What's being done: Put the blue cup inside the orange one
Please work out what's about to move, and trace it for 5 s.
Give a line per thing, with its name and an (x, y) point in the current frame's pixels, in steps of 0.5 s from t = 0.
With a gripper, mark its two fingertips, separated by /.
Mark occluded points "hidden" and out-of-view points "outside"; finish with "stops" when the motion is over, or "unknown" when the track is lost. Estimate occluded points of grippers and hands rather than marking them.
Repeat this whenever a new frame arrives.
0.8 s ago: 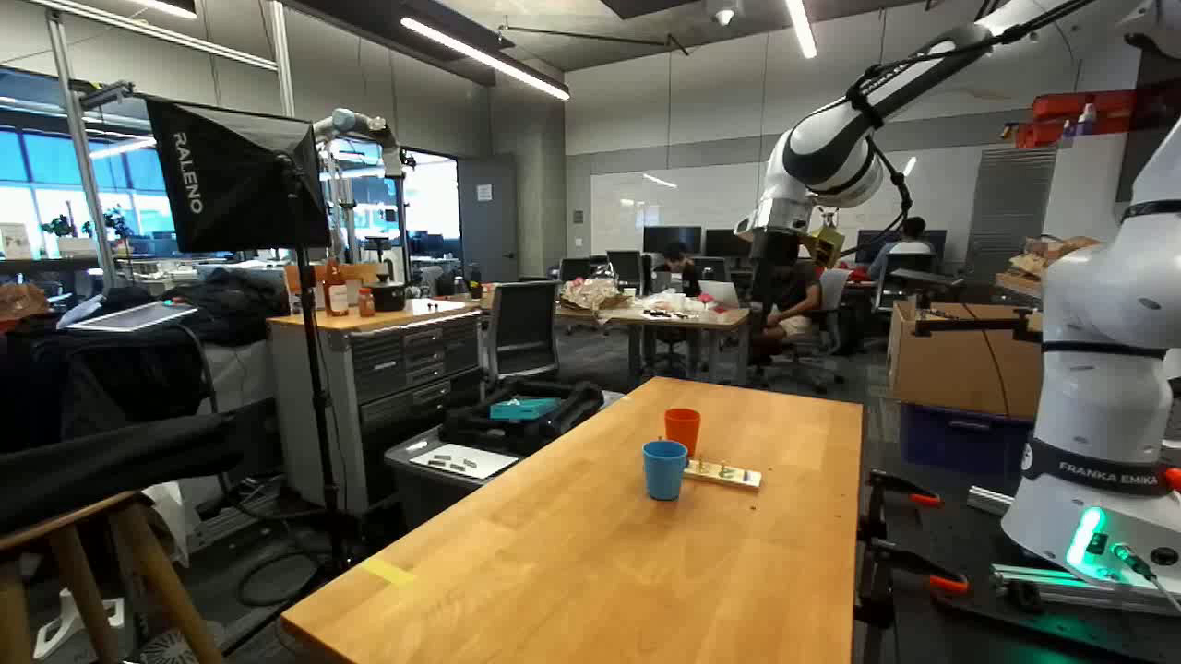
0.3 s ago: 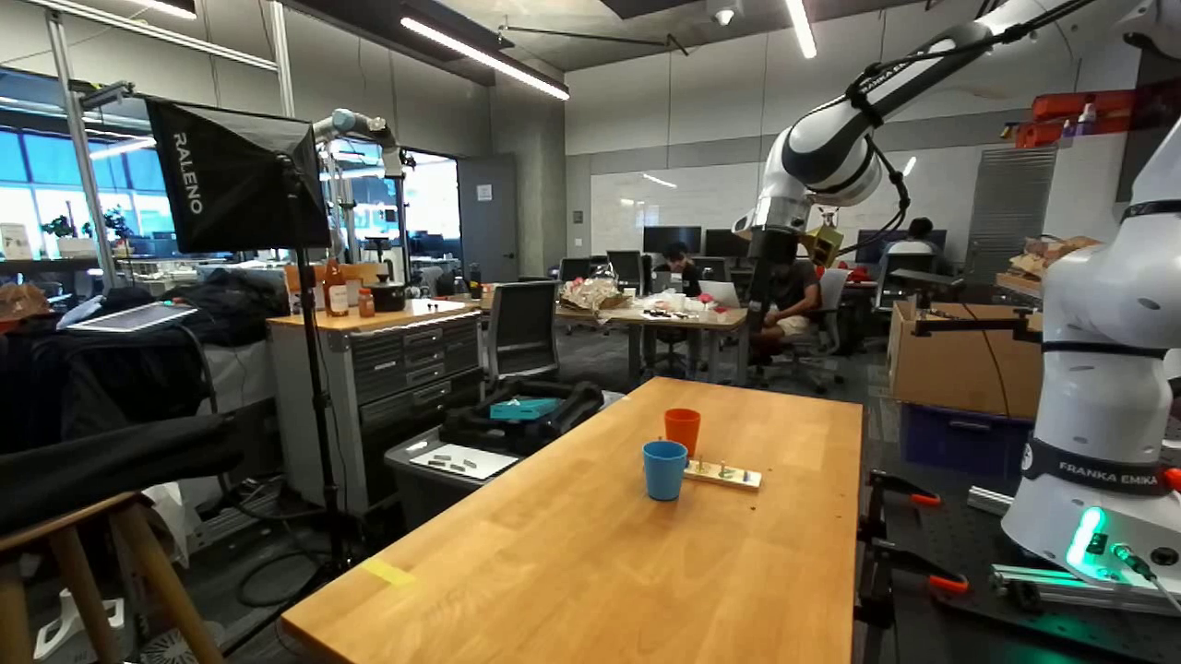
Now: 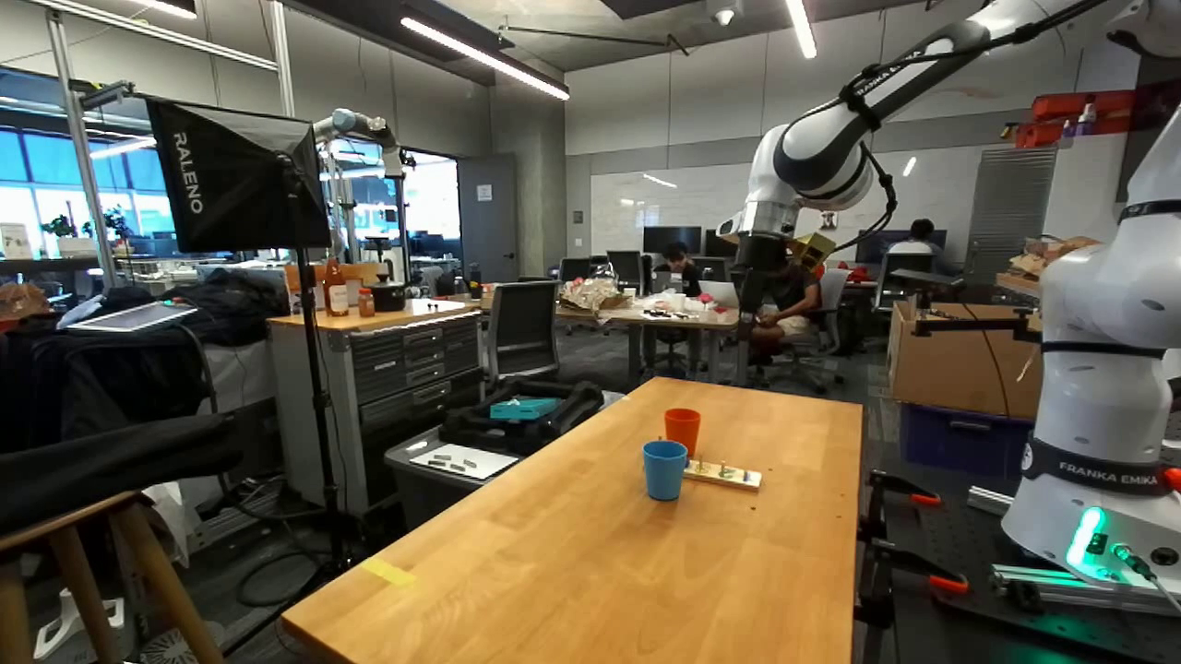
blue cup: (664, 469) (664, 469) (664, 469) (664, 469) (663, 468) (657, 461) (642, 429) (653, 391) (676, 384) (689, 395) (686, 403)
gripper: (742, 340)/(743, 339) (706, 383)/(715, 394) (687, 430)/(698, 450) (673, 457)/(685, 482) (667, 478)/(673, 491) (660, 469)/(661, 470) (640, 437)/(641, 438) (646, 391)/(646, 392) (680, 385)/(680, 386) (691, 400)/(691, 401) (686, 405)/(686, 406)

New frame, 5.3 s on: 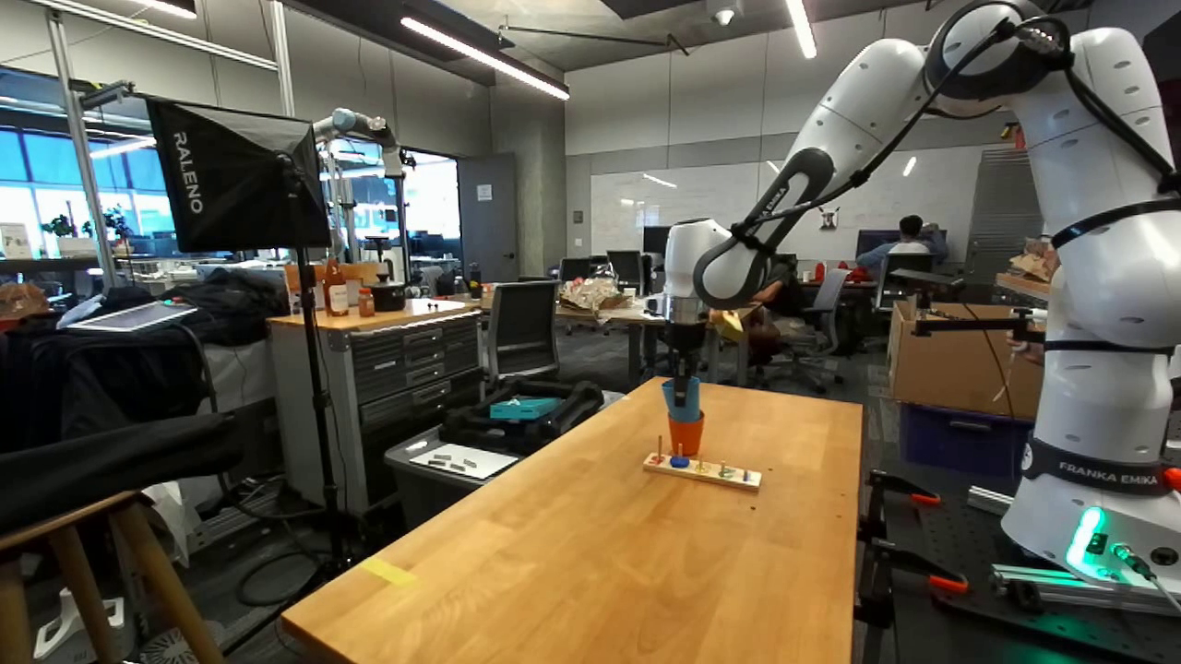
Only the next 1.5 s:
gripper: (680, 404)/(680, 405) (674, 397)/(673, 406) (661, 377)/(655, 392) (656, 357)/(650, 370)

